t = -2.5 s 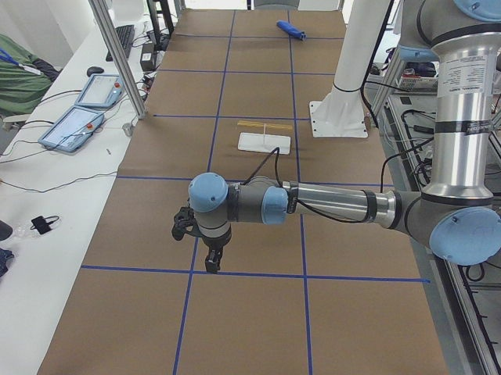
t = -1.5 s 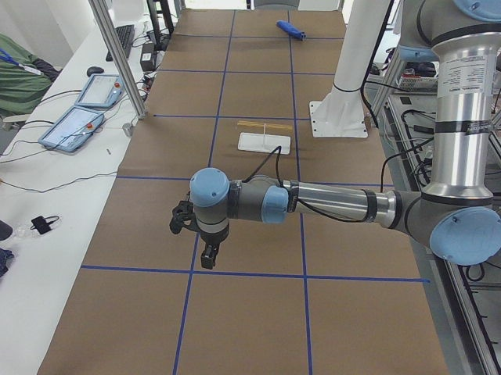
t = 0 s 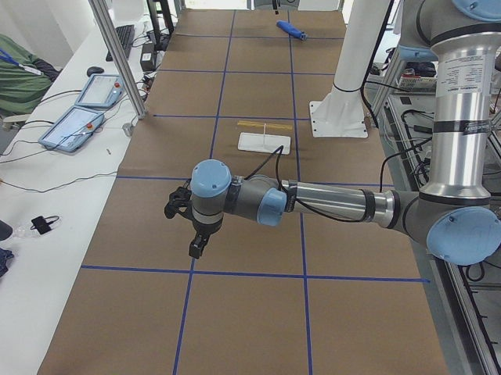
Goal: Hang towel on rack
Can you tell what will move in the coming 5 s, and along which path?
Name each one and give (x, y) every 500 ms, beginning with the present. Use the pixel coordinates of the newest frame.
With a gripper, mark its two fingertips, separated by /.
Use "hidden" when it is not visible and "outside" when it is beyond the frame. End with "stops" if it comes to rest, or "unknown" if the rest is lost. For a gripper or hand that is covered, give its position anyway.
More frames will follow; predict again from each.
blue towel: (290, 30) (290, 30) (290, 30) (290, 30) (290, 30) (290, 30) (290, 30) (264, 30) (238, 31) (225, 41) (222, 60)
robot's left gripper: (199, 253)/(212, 228) (197, 248)/(211, 224) (197, 245)/(211, 220) (196, 243)/(211, 219) (196, 243)/(211, 219) (196, 243)/(211, 219) (197, 244)/(211, 220) (197, 245)/(212, 221) (197, 244)/(211, 219) (192, 234)/(208, 211) (179, 188)/(193, 167)
robot's right gripper: (279, 14)/(281, 7) (279, 19)/(283, 13) (281, 23)/(286, 17) (281, 23)/(286, 18) (281, 24)/(285, 20) (281, 25)/(284, 22) (279, 24)/(280, 23) (262, 20)/(263, 20) (234, 13)/(234, 13) (215, 19)/(215, 19) (214, 44)/(214, 44)

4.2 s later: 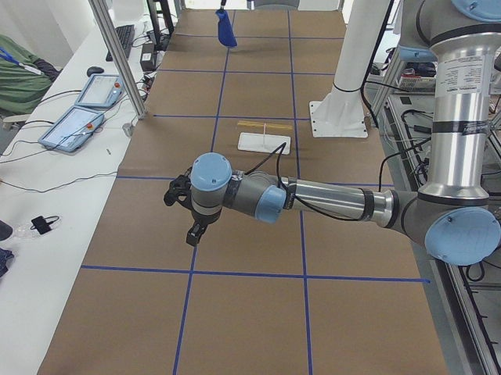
blue towel: (226, 31) (223, 50) (221, 67) (227, 72) (234, 77) (239, 78) (241, 81) stops
robot's left gripper: (196, 240)/(211, 216) (185, 218)/(203, 197) (181, 164)/(190, 142) (202, 130)/(198, 110) (219, 108)/(208, 92) (231, 101)/(218, 88) (235, 99)/(222, 87) (237, 95)/(231, 89) (239, 94)/(235, 89) stops
robot's right gripper: (223, 13)/(223, 13) (213, 30)/(213, 30) (215, 48)/(215, 48) (225, 56)/(225, 56) (230, 56)/(230, 56) (236, 59)/(236, 59) stops

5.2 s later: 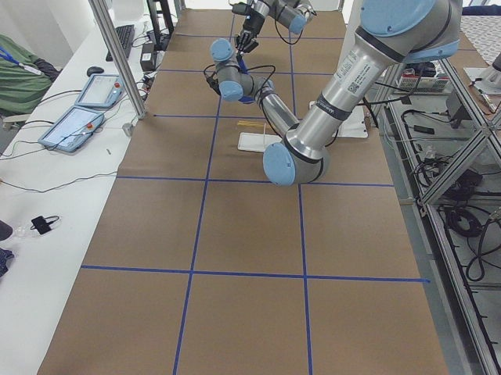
blue towel: (244, 81) (242, 87) (240, 92) (237, 96) (241, 99) (247, 106) (252, 118) (253, 124) stops
robot's left gripper: (238, 91)/(238, 90) (237, 91)/(237, 91) (233, 90)/(233, 90) (229, 88)/(229, 88) (238, 86)/(238, 86) (243, 95)/(243, 94) (251, 108)/(250, 108) (253, 115)/(253, 115) (251, 121)/(243, 113) (237, 127)/(224, 112) (219, 140)/(214, 121)
robot's right gripper: (238, 61)/(238, 61) (241, 59)/(238, 58) (252, 51)/(242, 50) (245, 46)/(238, 44) (238, 46)/(236, 39) (230, 39)/(228, 30) (230, 33)/(226, 24) (231, 30)/(227, 22) (231, 29)/(226, 20) (231, 28)/(226, 20) (229, 20)/(226, 12)

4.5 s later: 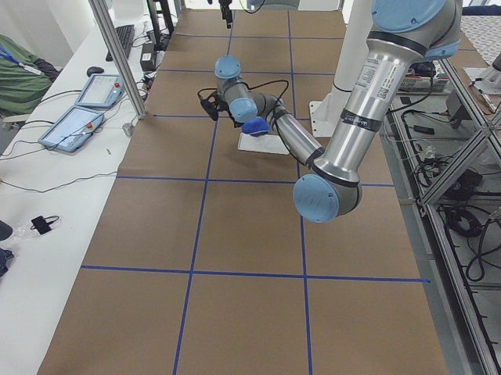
robot's left gripper: (237, 127)/(224, 112) (219, 140)/(214, 121) (203, 182)/(209, 162) (202, 244)/(213, 221) (210, 274)/(219, 247) (217, 278)/(224, 248) (216, 274)/(224, 245) stops
robot's right gripper: (231, 28)/(226, 20) (229, 20)/(226, 12) (240, 14)/(238, 6) (248, 12)/(247, 4) (254, 12)/(253, 4) stops

